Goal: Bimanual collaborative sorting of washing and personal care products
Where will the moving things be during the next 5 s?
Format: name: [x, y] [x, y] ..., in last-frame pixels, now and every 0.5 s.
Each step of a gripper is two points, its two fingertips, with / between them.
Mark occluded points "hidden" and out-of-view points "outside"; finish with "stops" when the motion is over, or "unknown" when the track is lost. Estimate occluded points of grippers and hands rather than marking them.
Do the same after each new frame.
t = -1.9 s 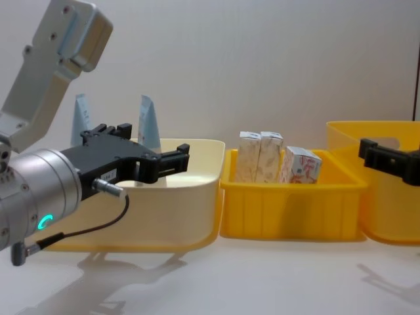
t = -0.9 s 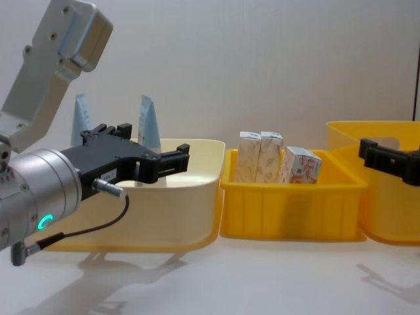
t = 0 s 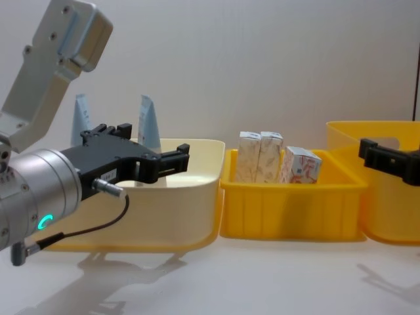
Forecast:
right gripper: [364, 148]/[419, 150] [363, 135]/[419, 137] [346, 108]/[404, 111] [329, 80]/[388, 84] [309, 105]/[366, 108] [288, 130]/[344, 133] [274, 148]/[329, 150] [268, 159]/[322, 161] [271, 163]/[315, 164] [277, 167]/[306, 165] [279, 167]/[304, 164]

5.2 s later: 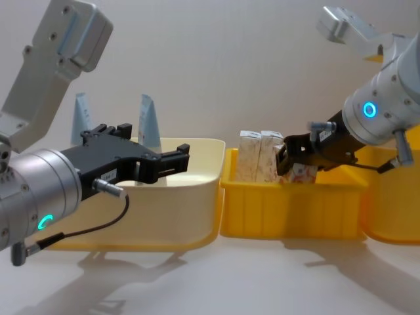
red-patterned tissue pack: [293, 189] [292, 188] [290, 152] [309, 96] [366, 47] [419, 50] [419, 68] [419, 102] hidden hidden hidden
left gripper: [126, 132]/[184, 154] [126, 132]/[184, 154] [126, 132]/[184, 154] [126, 132]/[184, 154] [126, 132]/[184, 154] [126, 132]/[184, 154] [126, 132]/[184, 154] [126, 132]/[184, 154] [126, 132]/[184, 154] [125, 129]/[182, 151] [124, 125]/[179, 146]
right gripper: [280, 167]/[304, 164] [280, 165]/[304, 163] [280, 128]/[304, 127] [300, 76]/[324, 75] [355, 30]/[379, 31] [417, 33]/[419, 35] outside outside [417, 66]/[419, 70] stops

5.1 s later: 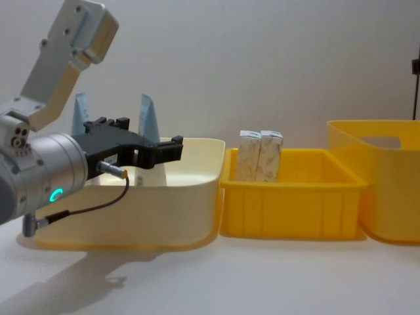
blue and white cleanser tube: [150, 157] [150, 157] [150, 157] [154, 156] [158, 155] [158, 155] [157, 155] [157, 155] [159, 146] [164, 123] [170, 80]
left gripper: [124, 125]/[178, 145] [129, 118]/[180, 138] [138, 117]/[187, 136] [147, 120]/[181, 134] [155, 123]/[176, 132] [159, 124]/[174, 131] [162, 125]/[173, 130] [162, 125]/[173, 130] [164, 115]/[175, 120] [168, 93]/[180, 98] [175, 49]/[187, 53]
right gripper: [415, 66]/[419, 70] [415, 66]/[419, 70] [415, 66]/[419, 70] [415, 66]/[419, 70] [415, 66]/[419, 70] [415, 66]/[419, 70] [415, 66]/[419, 70] [415, 66]/[419, 70] [415, 66]/[419, 70] [415, 66]/[419, 70] [406, 70]/[419, 73]

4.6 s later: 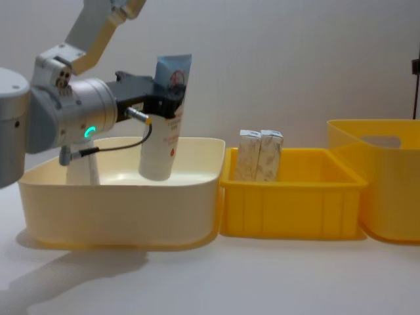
blue and white cleanser tube: [165, 117] [171, 70] [177, 28] [183, 11] [185, 7] [183, 9] [181, 10] [178, 9] [181, 4] [185, 2] [188, 4]
left gripper: [169, 88]/[181, 93] [176, 39]/[188, 43] [183, 0]/[195, 2] [189, 0]/[200, 0] [191, 0]/[203, 0] [189, 0]/[201, 0] [187, 0]/[199, 0] [184, 0]/[196, 0] [187, 0]/[199, 0] [191, 0]/[203, 0] [194, 0]/[206, 0]
right gripper: [415, 66]/[419, 70] [404, 71]/[419, 74] [389, 78]/[419, 79] [358, 83]/[409, 81] [326, 68]/[376, 65] [275, 46]/[322, 41] [234, 30]/[277, 24] [251, 58]/[291, 41] [237, 65]/[276, 46] [216, 67]/[256, 46] [199, 64]/[239, 44]

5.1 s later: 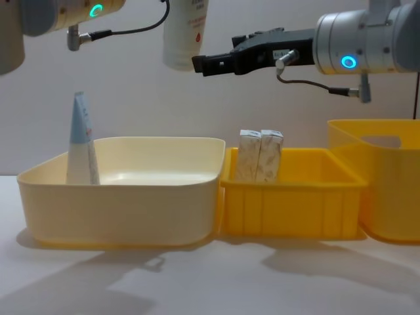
blue and white cleanser tube: [188, 5] [188, 7] [187, 9] [186, 12] [184, 13] [182, 14] [181, 12] [180, 13] [193, 10] [248, 2] [319, 0]
left gripper: [194, 0]/[206, 0] [194, 0]/[205, 0] [193, 0]/[205, 0] [192, 0]/[204, 0] [191, 0]/[203, 0] [190, 0]/[202, 0] [175, 0]/[211, 0] [164, 0]/[215, 0] stops
right gripper: [196, 64]/[236, 43] [182, 58]/[222, 39] [167, 53]/[208, 35] [153, 48]/[194, 30] [152, 41]/[180, 28] [151, 37]/[172, 27] [152, 35]/[172, 26] [152, 35]/[172, 26] [165, 34]/[186, 24] [225, 26]/[247, 16] [299, 15]/[324, 7]

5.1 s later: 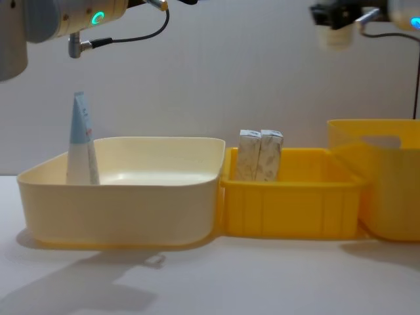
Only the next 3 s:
blue and white cleanser tube: [333, 0] [397, 1] [419, 12] [419, 48] [419, 97] [419, 118] [419, 120]
right gripper: [314, 13]/[340, 5] [379, 19]/[401, 11] [408, 38]/[419, 31] [405, 59]/[419, 52] [395, 76]/[419, 67] [390, 84]/[419, 75] [389, 86]/[419, 76]

